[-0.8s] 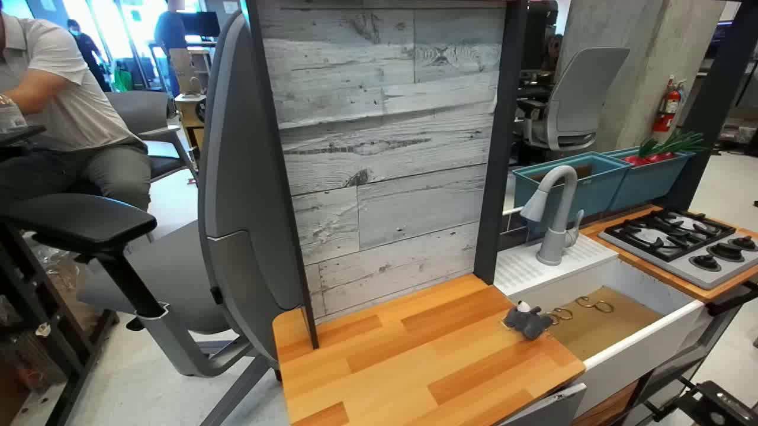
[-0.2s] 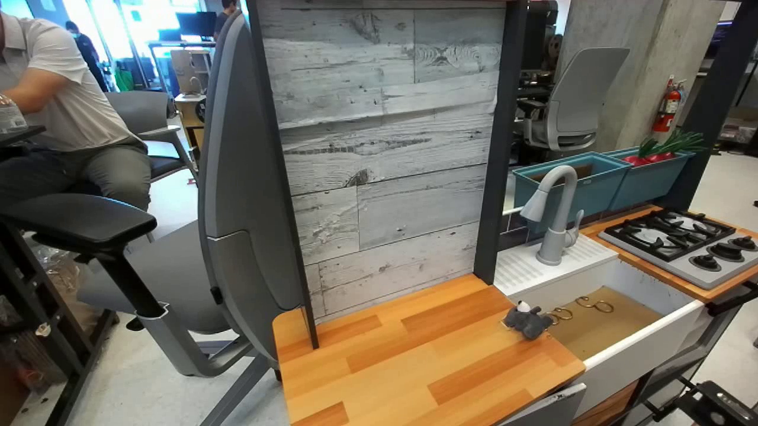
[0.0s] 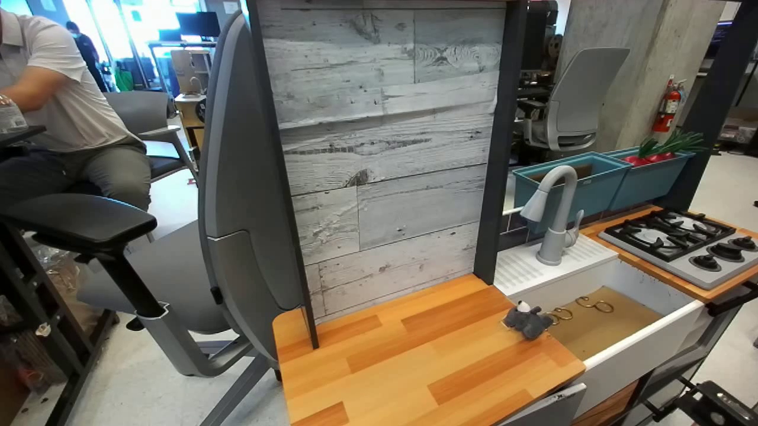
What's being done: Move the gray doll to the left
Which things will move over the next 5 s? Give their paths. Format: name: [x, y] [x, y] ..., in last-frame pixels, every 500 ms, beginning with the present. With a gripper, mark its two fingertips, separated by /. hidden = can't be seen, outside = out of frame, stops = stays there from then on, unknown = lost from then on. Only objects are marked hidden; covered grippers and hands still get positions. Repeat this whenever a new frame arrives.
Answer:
gray plush doll: [528, 322] [528, 322] [528, 322] [528, 322] [528, 322] [528, 322] [528, 322] [528, 322] [528, 320] [527, 319] [486, 319]
gripper: outside outside/[709, 98] [692, 167]/[628, 183] [633, 202]/[581, 215] [607, 250]/[560, 267] [592, 282]/[549, 302] [575, 307]/[536, 330] [562, 329]/[536, 350] [556, 336]/[551, 343] [559, 335]/[558, 337] [512, 332]/[511, 334]

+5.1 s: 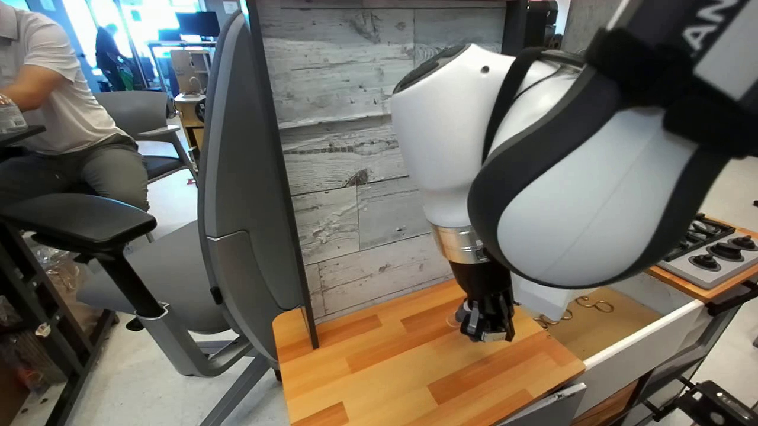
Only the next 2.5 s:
gray plush doll: [480, 319] [472, 334] [469, 348] stops
gripper: [506, 333]/[505, 335] [499, 345]/[498, 347] [496, 356]/[495, 358] [500, 348]/[492, 372] [504, 332]/[489, 385] [480, 333]/[450, 376]

